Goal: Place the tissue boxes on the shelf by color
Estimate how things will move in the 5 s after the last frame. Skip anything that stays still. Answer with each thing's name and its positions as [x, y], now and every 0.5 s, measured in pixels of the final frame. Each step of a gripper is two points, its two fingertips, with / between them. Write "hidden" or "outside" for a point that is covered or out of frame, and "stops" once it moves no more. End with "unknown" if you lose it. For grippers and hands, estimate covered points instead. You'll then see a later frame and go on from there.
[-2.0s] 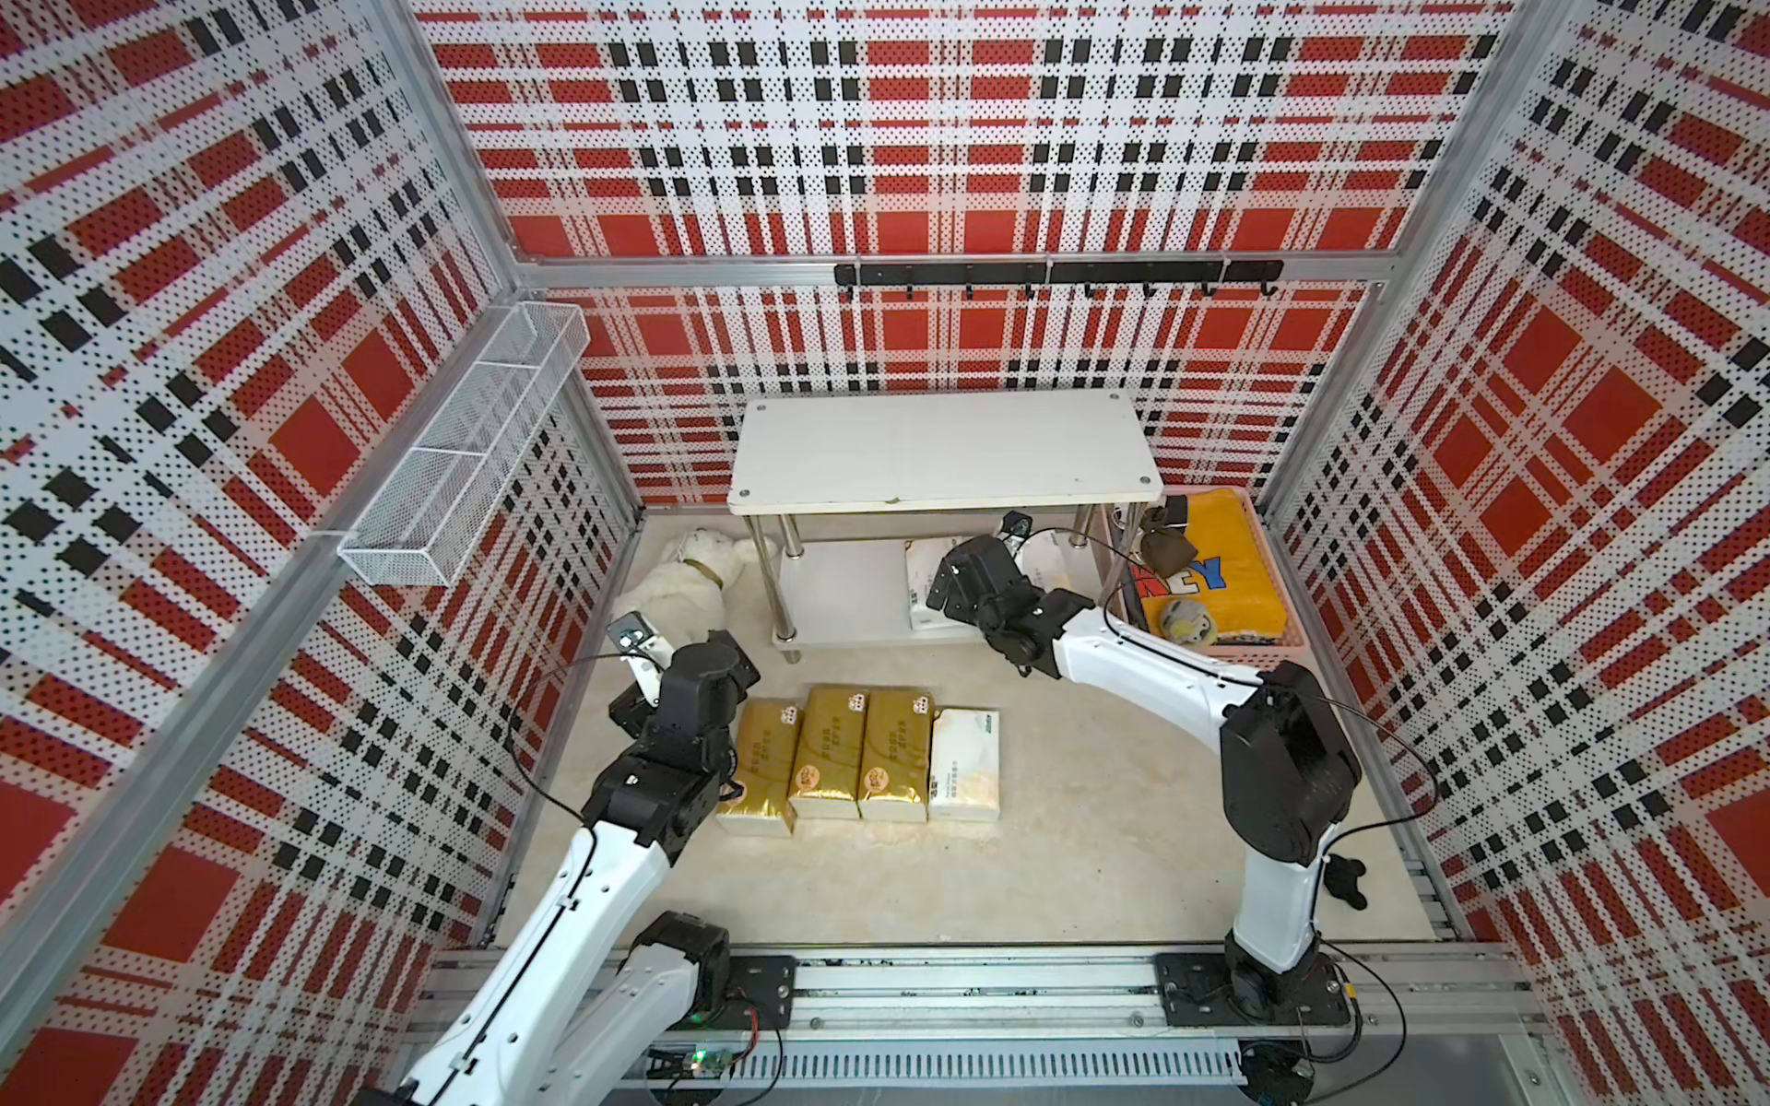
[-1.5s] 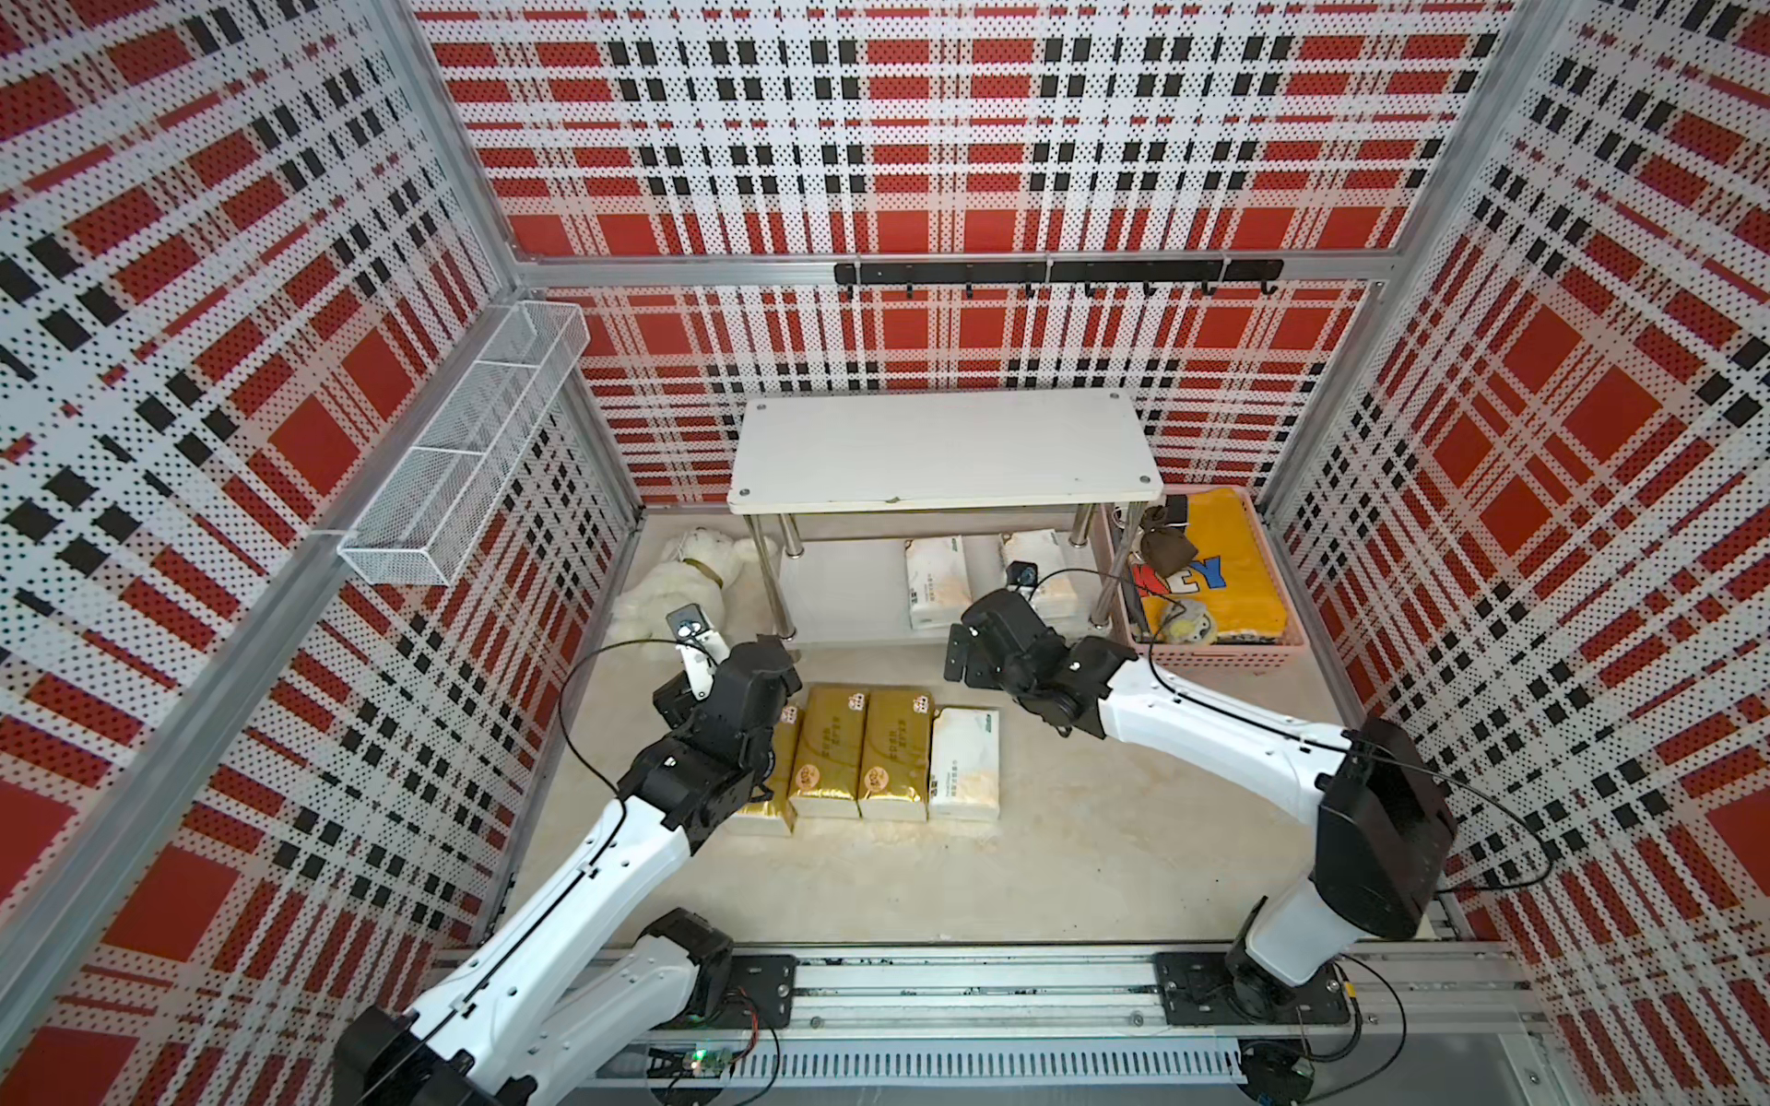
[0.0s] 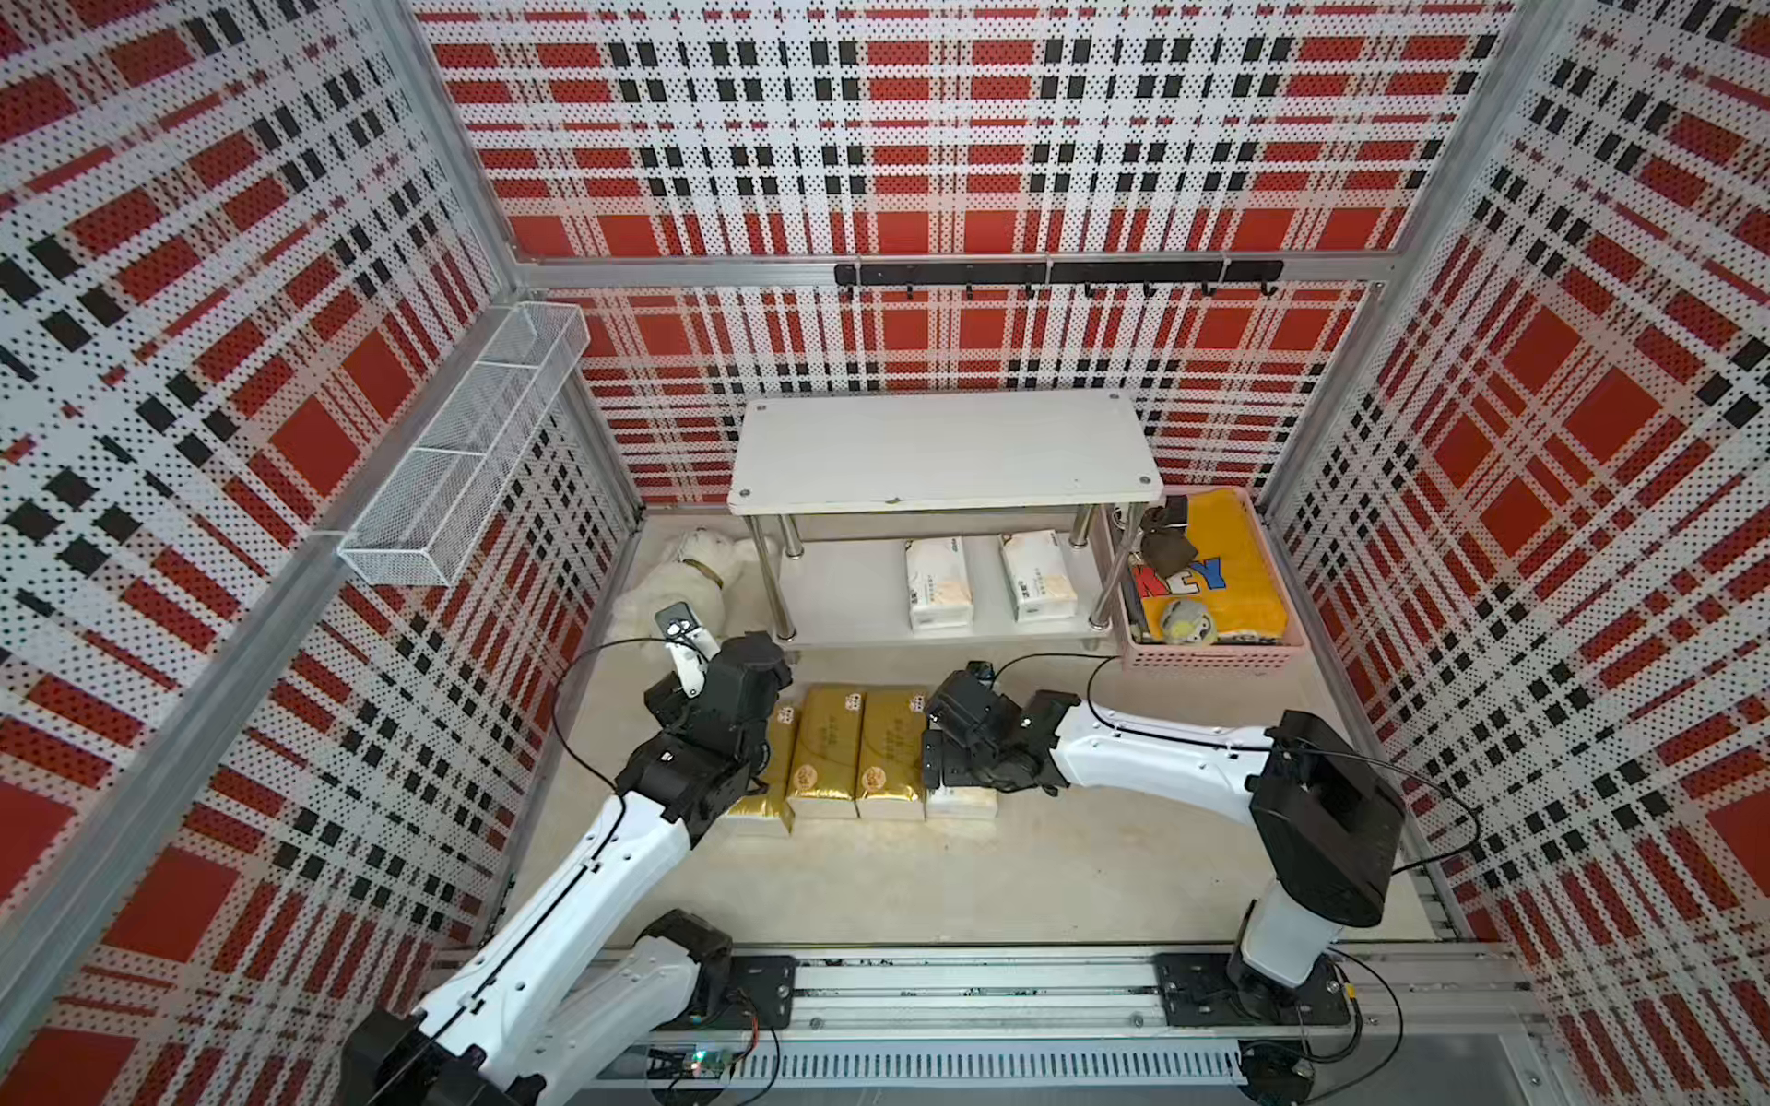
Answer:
white tissue pack: [962, 760] [962, 760] [962, 760] [969, 761] [987, 763] [990, 763] [990, 763] [990, 763] [990, 763] [990, 754] [935, 686]
robot's right gripper: [926, 768]/[994, 770] [928, 761]/[997, 763] [924, 767]/[992, 770] [956, 771]/[1025, 769] [961, 758]/[1030, 747] [959, 769]/[1026, 752] [957, 776]/[1023, 757] [959, 780]/[1025, 761] [960, 793]/[1025, 776] [968, 788]/[1027, 776] [922, 721]/[983, 710]

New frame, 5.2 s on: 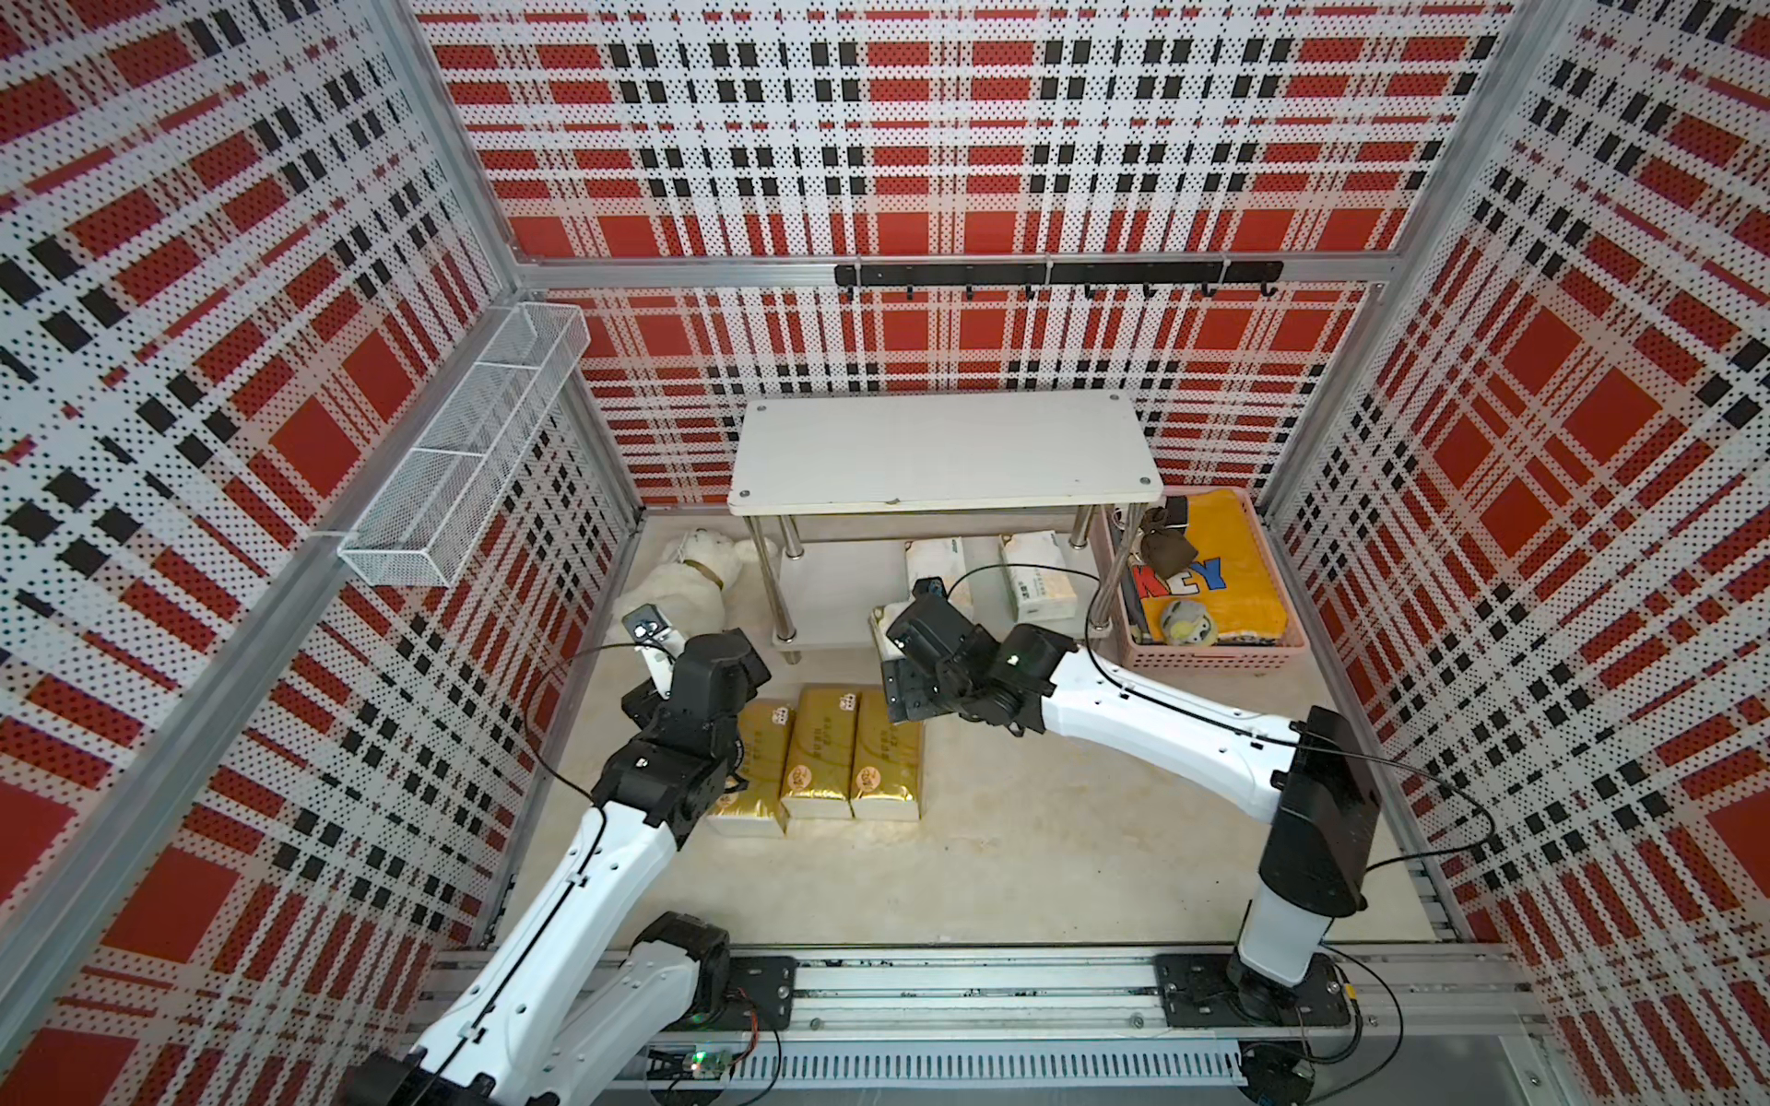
white tissue pack: [907, 653] [832, 619] [827, 600] stops
robot's left gripper: [656, 680]/[728, 637] [653, 680]/[724, 637] [650, 683]/[721, 639] [651, 686]/[722, 642] [688, 687]/[761, 652] [682, 689]/[755, 652] [679, 690]/[753, 653] [679, 690]/[753, 653] [710, 677]/[774, 649] [745, 678]/[794, 655] [757, 652]/[804, 629]
robot's right gripper: [888, 688]/[949, 678] [811, 654]/[870, 645] [809, 627]/[866, 622] [815, 603]/[869, 603] [816, 605]/[869, 605] [807, 603]/[865, 605] [802, 600]/[862, 601] [797, 573]/[859, 575] [819, 590]/[884, 586] [855, 605]/[923, 595] [885, 609]/[955, 599]

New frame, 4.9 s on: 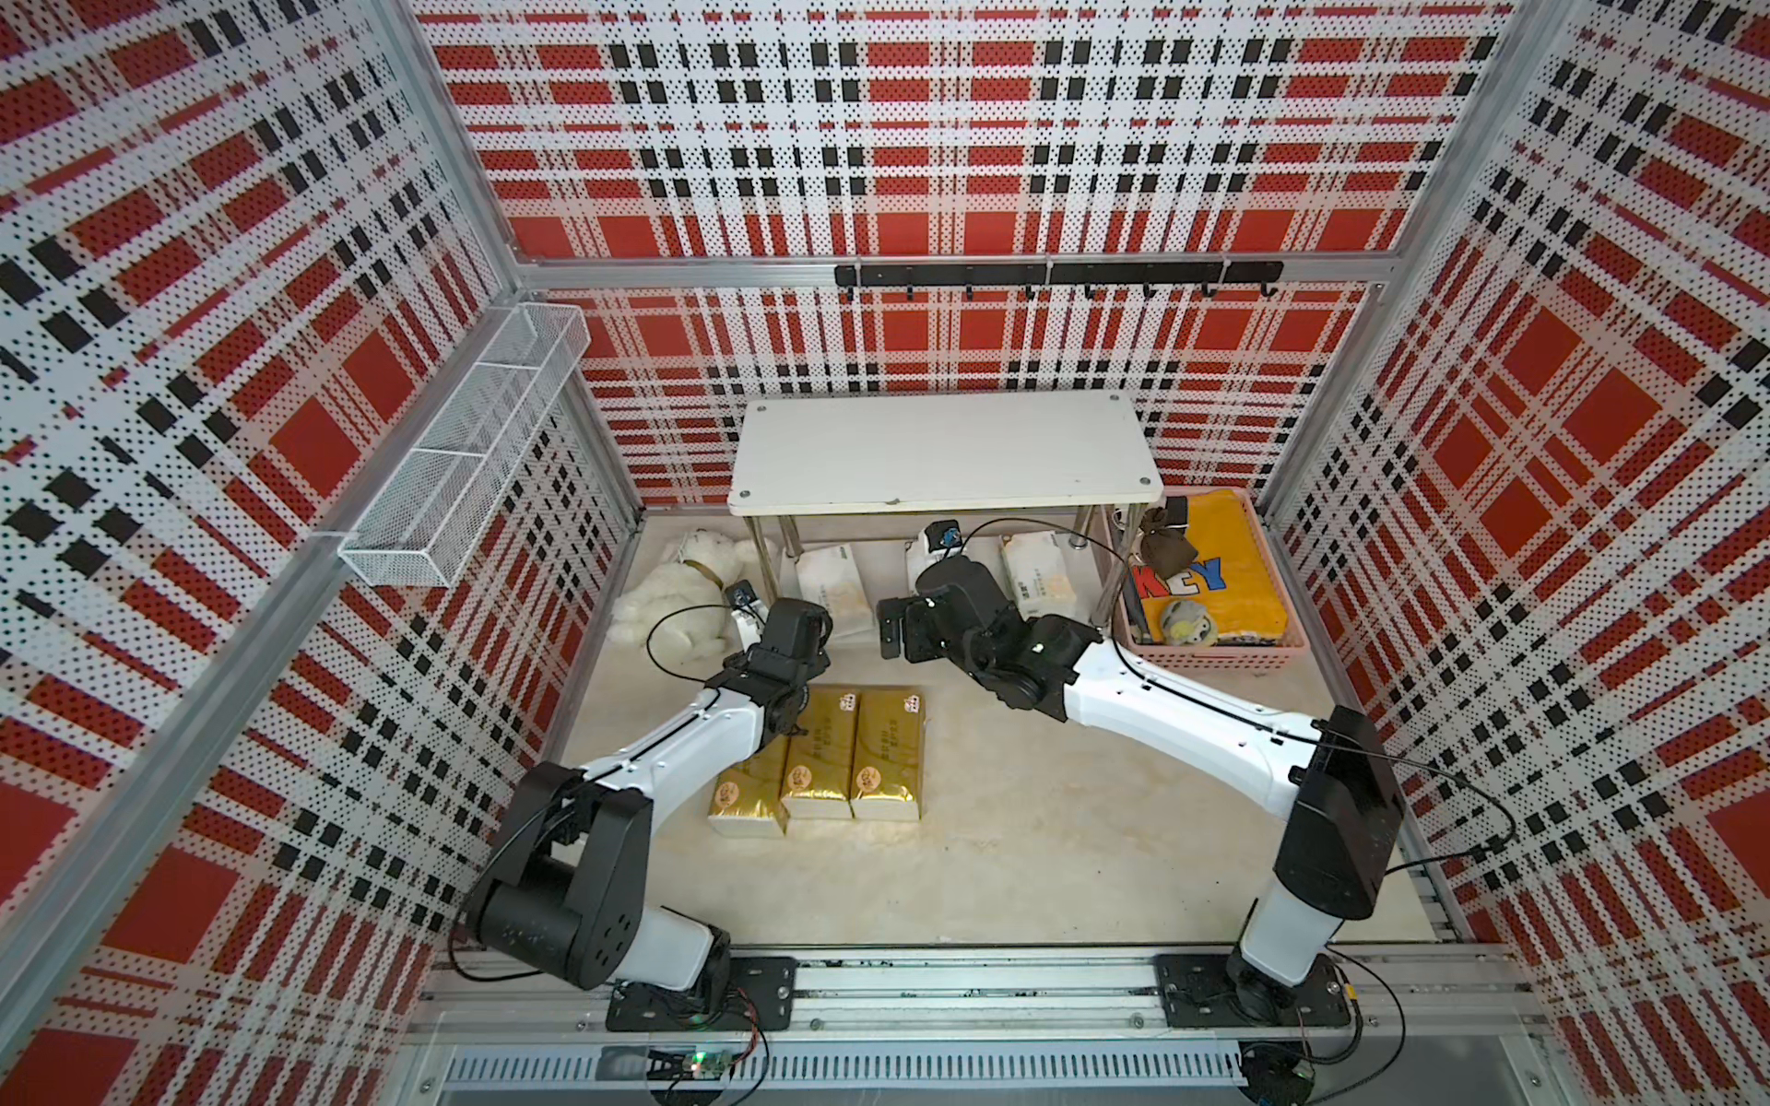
robot's left gripper: [752, 659]/[800, 636] [756, 653]/[803, 630] [776, 656]/[826, 636] [820, 603]/[876, 581] [810, 602]/[867, 582] [801, 611]/[860, 593] [798, 604]/[859, 587] stops
robot's right gripper: [880, 609]/[949, 599] [900, 612]/[970, 604] [908, 621]/[977, 611] [937, 606]/[1007, 598] [947, 618]/[1016, 610] [947, 618]/[1015, 611] [943, 621]/[1010, 615] stops

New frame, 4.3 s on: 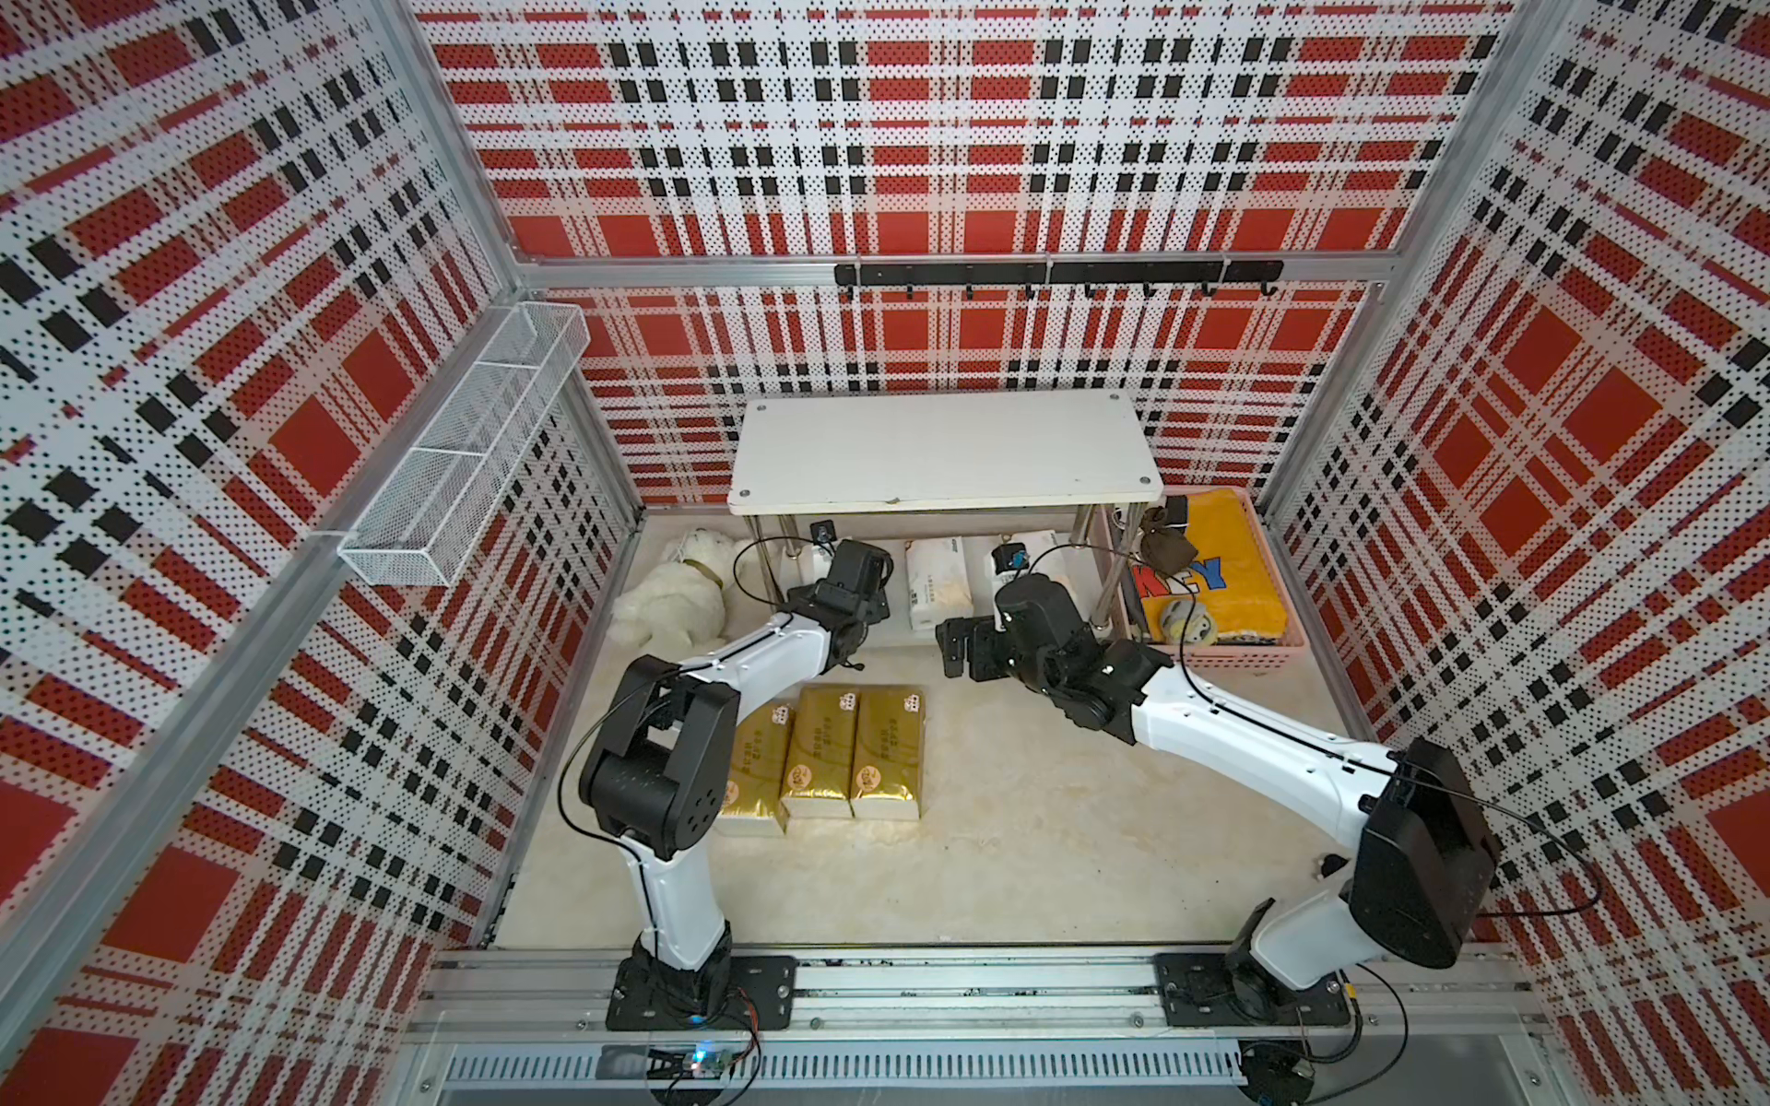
robot's left gripper: [809, 599]/[863, 587] [804, 595]/[859, 592] [803, 596]/[861, 596] [793, 590]/[856, 588] [805, 600]/[872, 597] [798, 647]/[865, 634] [805, 691]/[871, 676] [719, 682]/[782, 650] stops
robot's right gripper: [939, 631]/[1004, 624] [938, 630]/[1003, 623] [938, 629]/[1003, 623] [938, 632]/[1003, 625] [940, 632]/[1005, 626] [962, 650]/[1030, 647] [974, 698]/[1042, 696] [911, 732]/[980, 734] [854, 754]/[923, 756] stops

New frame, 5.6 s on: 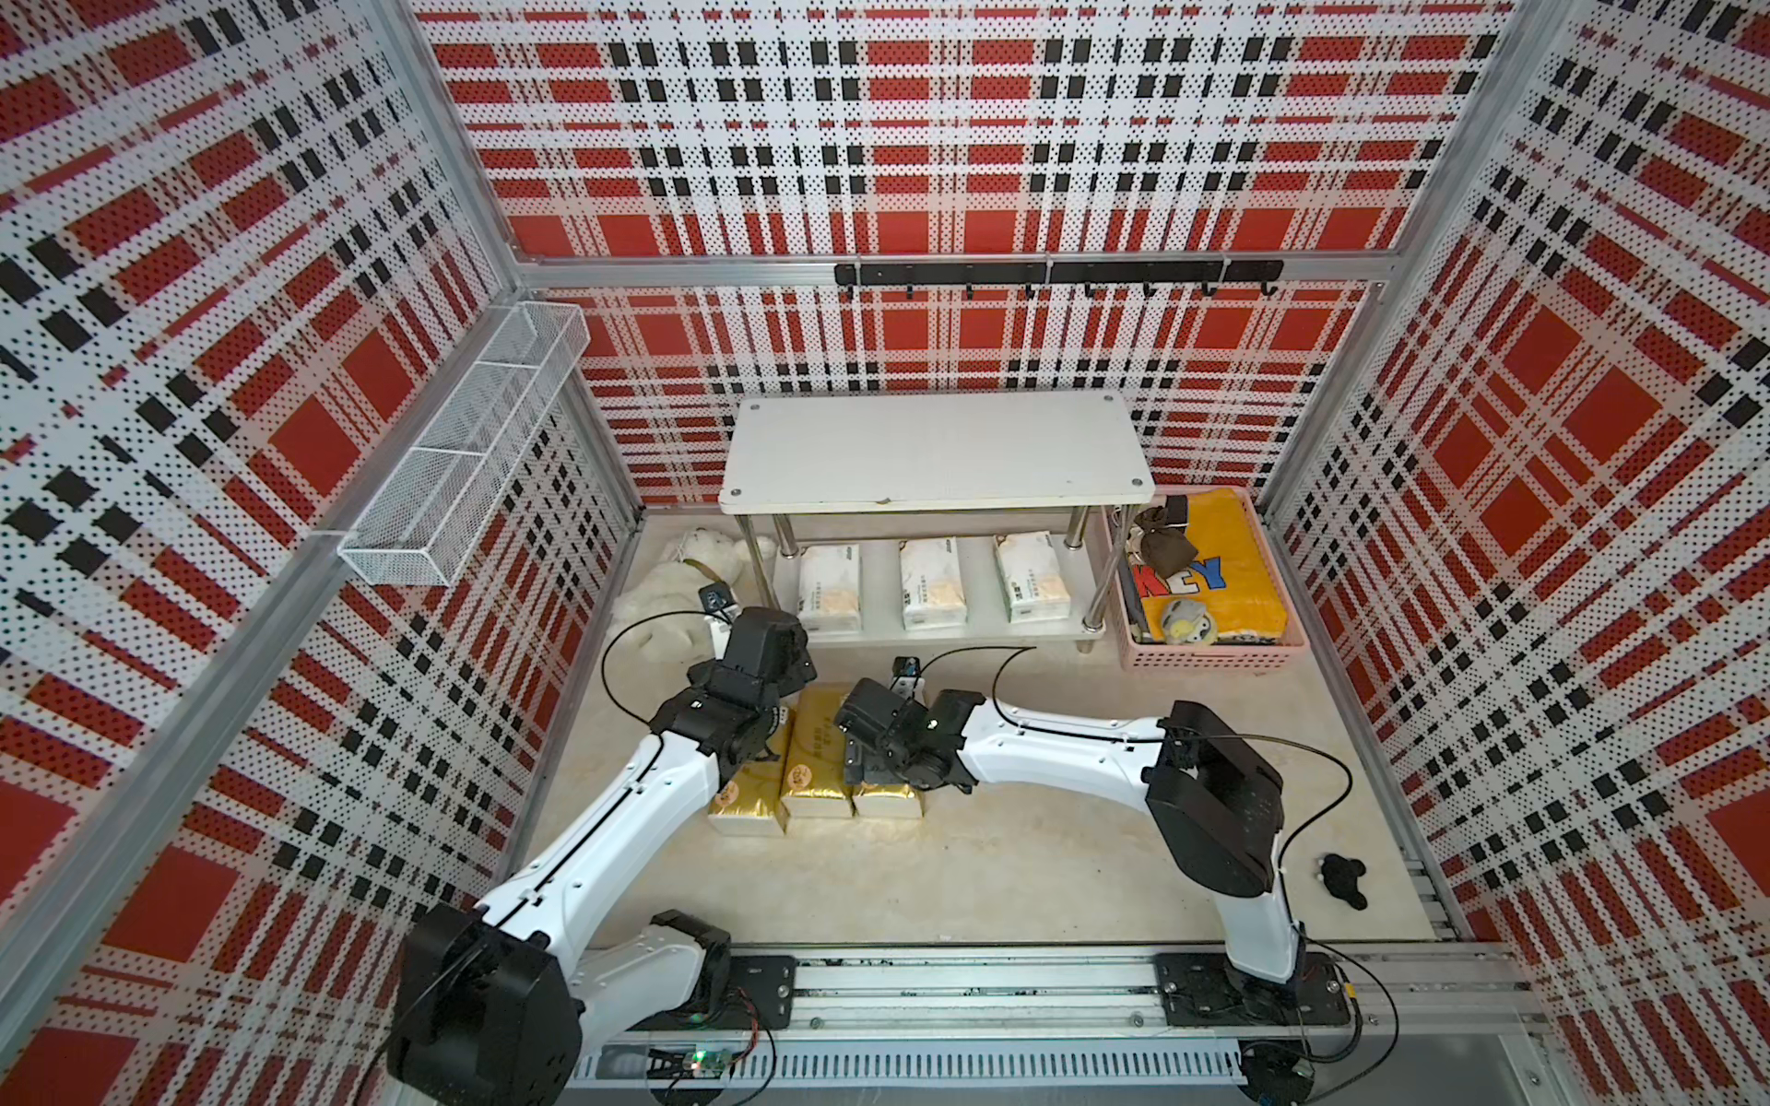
gold tissue pack: [888, 752] [906, 756] [918, 757] [925, 754] [939, 747] [976, 696] [1018, 639] [1066, 567] [1095, 485] [1083, 427] [1062, 419]
robot's left gripper: [723, 667]/[786, 641] [725, 668]/[789, 643] [733, 662]/[796, 638] [731, 660]/[794, 635] [728, 660]/[791, 635] [745, 664]/[809, 642] [768, 660]/[831, 642] [788, 663]/[852, 648] [819, 678]/[882, 668] stops
robot's right gripper: [859, 755]/[928, 758] [882, 770]/[950, 765] [891, 771]/[957, 753] [894, 768]/[955, 749] [907, 761]/[964, 742] [943, 738]/[1004, 720] [983, 673]/[1052, 658] [1036, 583]/[1110, 571] [1076, 501]/[1147, 497] [1052, 435]/[1116, 435] [1028, 427]/[1092, 425]

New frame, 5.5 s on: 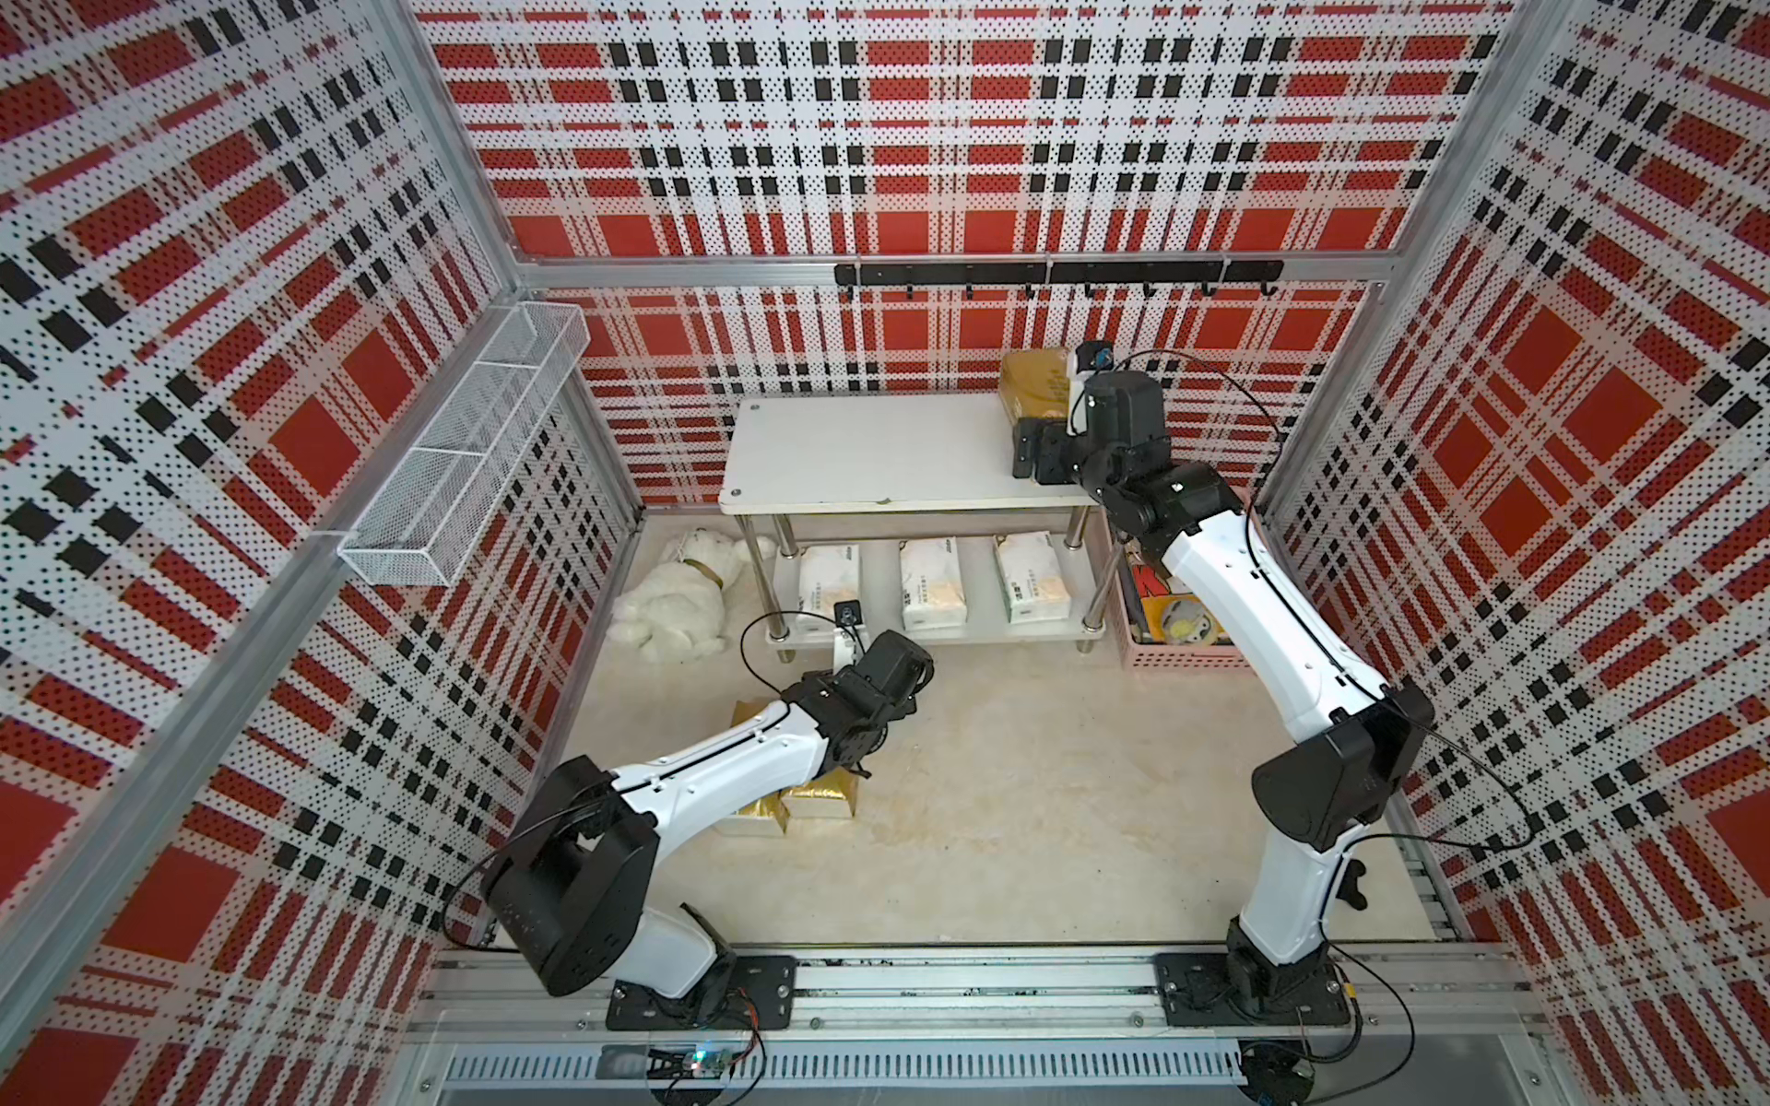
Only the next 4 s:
robot's right gripper: [1017, 430]/[1087, 432] [1028, 436]/[1098, 441] [1027, 439]/[1099, 443] [1031, 434]/[1106, 439] [1034, 435]/[1110, 438] [1032, 425]/[1110, 430] [1039, 419]/[1119, 423] [1051, 412]/[1134, 412] [1102, 427]/[1192, 429]

